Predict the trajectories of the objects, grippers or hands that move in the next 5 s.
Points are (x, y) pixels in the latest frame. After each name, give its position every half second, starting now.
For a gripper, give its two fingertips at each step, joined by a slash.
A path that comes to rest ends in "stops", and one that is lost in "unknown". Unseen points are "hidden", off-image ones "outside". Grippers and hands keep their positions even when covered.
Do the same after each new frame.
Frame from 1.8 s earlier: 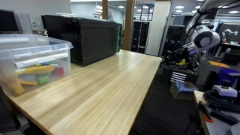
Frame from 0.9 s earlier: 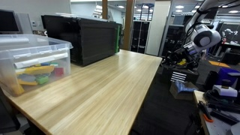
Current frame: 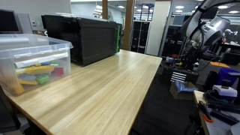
robot gripper: (179, 68)/(180, 67) (177, 68)/(178, 67) (176, 61)/(178, 61) (177, 60)/(178, 60) (176, 67)/(177, 67) (173, 70)/(174, 70) (168, 69)/(169, 69) (166, 69)/(167, 69) (166, 68)/(167, 68) (166, 69)/(168, 69) (165, 69)/(166, 69)

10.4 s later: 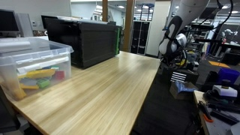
robot gripper: (160, 65)/(161, 65) (161, 66)/(162, 66) (161, 68)/(162, 68) (161, 69)/(162, 69) stops

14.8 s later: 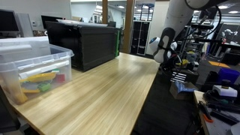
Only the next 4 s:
robot gripper: (158, 72)/(159, 72) (158, 72)/(159, 72) (159, 74)/(160, 74) (159, 78)/(160, 78) (160, 74)/(161, 74) (164, 59)/(165, 59) (161, 55)/(162, 55) (163, 50)/(164, 51) (175, 48)/(177, 48)

